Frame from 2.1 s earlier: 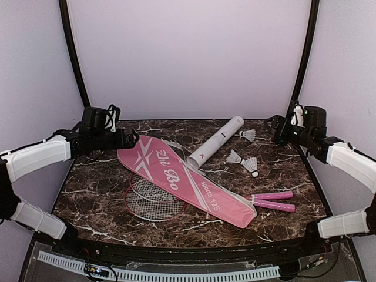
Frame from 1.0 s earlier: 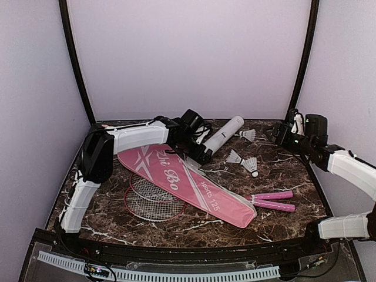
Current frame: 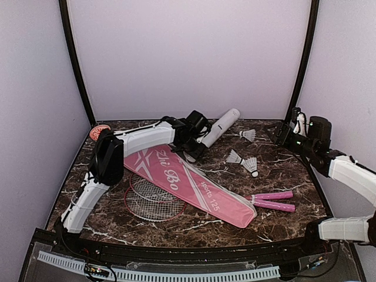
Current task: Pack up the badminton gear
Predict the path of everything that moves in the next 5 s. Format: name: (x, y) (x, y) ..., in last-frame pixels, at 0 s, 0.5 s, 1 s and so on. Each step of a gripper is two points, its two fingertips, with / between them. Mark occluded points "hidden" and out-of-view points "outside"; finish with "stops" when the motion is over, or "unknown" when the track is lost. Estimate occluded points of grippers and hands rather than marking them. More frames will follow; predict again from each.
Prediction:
white shuttlecock tube: (211, 136) (207, 117) (198, 114) (206, 128) (210, 137) (213, 142) (208, 156) (202, 168) (202, 167) (191, 168) (162, 173)
clear plastic tube lid: (235, 112) (236, 84) (234, 69) (250, 81) (256, 90) (258, 92) (248, 101) (234, 109) (234, 108) (227, 117) (208, 140)
robot's left gripper: (191, 148)/(203, 156) (181, 124)/(195, 132) (166, 149)/(176, 158) (172, 166)/(178, 176) (174, 174)/(178, 185) (174, 174)/(180, 187) (187, 157)/(197, 170) (203, 169)/(208, 182) (208, 173)/(211, 182) (191, 170)/(197, 181) (155, 177)/(160, 192)
robot's right gripper: (265, 127)/(278, 135) (260, 122)/(270, 128) (250, 113)/(251, 116) (241, 109)/(239, 112) (240, 104)/(239, 107) (242, 105)/(239, 107) (232, 117)/(230, 118) (222, 127)/(218, 125) (224, 126)/(218, 122) (225, 127)/(220, 121) (229, 132)/(234, 125)

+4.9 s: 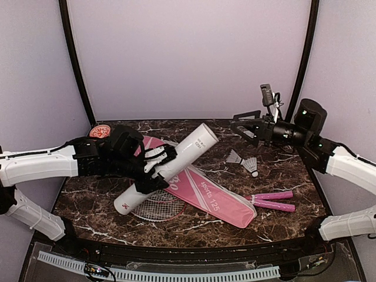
white shuttlecock tube: (166, 169) (151, 182) (150, 182) (150, 182) (150, 182) (148, 181) (144, 177) (138, 172) (137, 173) (140, 176) (142, 176)
clear plastic tube lid: (211, 132) (200, 161) (199, 162) (199, 163) (201, 163) (212, 153) (215, 159) (197, 178) (188, 186) stops
robot's left gripper: (162, 172)/(168, 186) (146, 182)/(149, 199) (145, 178)/(149, 195) (145, 179)/(149, 197) (146, 178)/(150, 196) (143, 180)/(147, 197) (139, 175)/(145, 192) (129, 170)/(138, 186) (130, 172)/(138, 188) (134, 176)/(142, 192) (136, 176)/(143, 192)
robot's right gripper: (231, 126)/(234, 118) (216, 154)/(219, 148) (201, 172)/(204, 166) (198, 172)/(199, 170) (200, 169)/(200, 169) (217, 151)/(217, 151) (216, 165)/(216, 165) (193, 179)/(193, 179) (185, 185)/(190, 181) (220, 144)/(231, 139) (243, 132)/(256, 133)

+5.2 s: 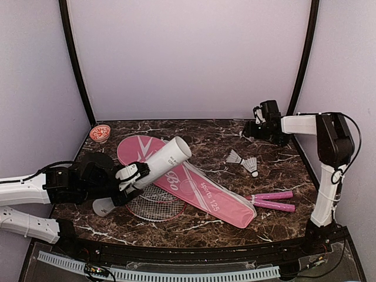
white shuttlecock tube: (142, 176) (142, 176) (144, 179) (146, 182) (148, 184) (150, 185) (151, 182) (151, 182) (148, 185) (151, 183) (153, 181)
white shuttlecock: (247, 135) (247, 135) (246, 118) (235, 103) (219, 131) (206, 161) (195, 160) (188, 160) hidden hidden hidden
robot's left gripper: (136, 176)/(143, 192) (136, 176)/(143, 192) (138, 178)/(144, 195) (141, 181)/(147, 198) (143, 182)/(148, 199) (146, 184)/(150, 201) (146, 181)/(152, 198) (147, 181)/(152, 198) (146, 184)/(150, 201) (146, 183)/(150, 200) (148, 180)/(153, 197)
robot's right gripper: (243, 132)/(255, 134) (242, 131)/(251, 134) (247, 127)/(248, 127) (236, 98)/(236, 98) (229, 139)/(229, 139) (210, 164)/(210, 164) (198, 165)/(198, 163) (190, 183)/(192, 167) (180, 193)/(182, 175) (183, 188)/(184, 171) (225, 135)/(233, 127)

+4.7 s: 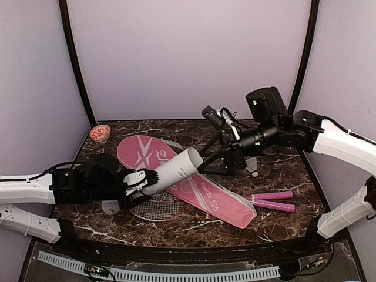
white shuttlecock tube: (152, 182) (153, 180) (154, 180) (154, 180) (153, 180) (153, 180) (153, 180) (151, 177) (149, 167) (148, 164) (147, 163)
white shuttlecock: hidden (236, 158) (236, 158) (236, 158) (236, 158) (233, 153) (227, 143) (230, 111) (223, 94) (202, 106) (183, 125)
robot's left gripper: (147, 181)/(152, 198) (148, 180)/(153, 197) (148, 179)/(153, 197) (148, 179)/(153, 197) (147, 180)/(153, 197) (146, 180)/(152, 197) (146, 180)/(152, 197) (146, 177)/(152, 195) (143, 168)/(150, 186) (140, 164)/(149, 181) (140, 164)/(149, 181)
robot's right gripper: (198, 171)/(200, 155) (226, 134)/(240, 129) (231, 146)/(245, 140) (223, 145)/(237, 140) (227, 152)/(238, 147) (233, 153)/(237, 151) (228, 148)/(228, 148) (237, 108)/(237, 108) (232, 84)/(232, 84) (213, 88)/(213, 88) (188, 110)/(188, 110)

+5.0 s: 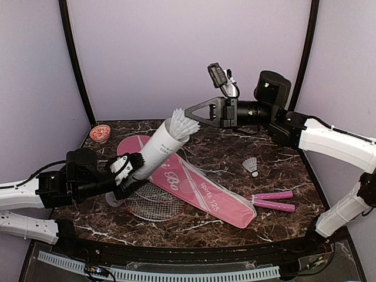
white shuttlecock tube: (147, 163) (150, 168) (151, 174) (151, 179) stops
white shuttlecock: (181, 127) (183, 141) hidden hidden hidden hidden hidden hidden hidden hidden hidden
white shuttlecock: (251, 166) (251, 166) (251, 166) (251, 166) (251, 166) (251, 166) (251, 166) (253, 170) (256, 174) (259, 178) (260, 174)
robot's left gripper: (140, 164)/(149, 181) (142, 165)/(149, 183) (145, 174)/(151, 192) (144, 179)/(149, 197) (146, 178)/(151, 195) stops
robot's right gripper: (185, 113)/(185, 113) (183, 121)/(186, 118) (188, 154)/(197, 144) (178, 171)/(187, 159) (202, 145)/(211, 136) (226, 141)/(239, 136) (235, 158)/(248, 153) (241, 163)/(250, 160) (250, 165)/(257, 162) (254, 171)/(259, 169) (256, 162)/(256, 162)

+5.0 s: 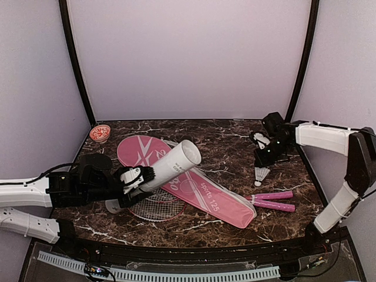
white shuttlecock tube: (153, 177) (152, 175) (156, 172) (157, 168) (159, 166) (158, 170) (157, 174) (155, 178) (149, 177) (139, 173) (128, 167)
white shuttlecock: (261, 176) (250, 127) (226, 100) (195, 114) (182, 117) hidden hidden hidden hidden hidden hidden
robot's left gripper: (147, 177)/(153, 194) (146, 176)/(152, 193) (150, 174)/(158, 189) (152, 170)/(162, 184) (154, 169)/(164, 183) (153, 172)/(161, 188) (153, 175)/(160, 191) (153, 181)/(158, 197) (149, 177)/(155, 193) (138, 173)/(147, 188) (116, 165)/(128, 176)
robot's right gripper: (256, 165)/(256, 164) (249, 116)/(249, 116) (230, 86)/(230, 86) (198, 101)/(199, 101) (184, 109)/(186, 107) (186, 123)/(193, 109) (190, 158)/(194, 140) (179, 177)/(182, 161) (207, 138)/(210, 123) (236, 112)/(244, 103) (207, 170)/(213, 158)

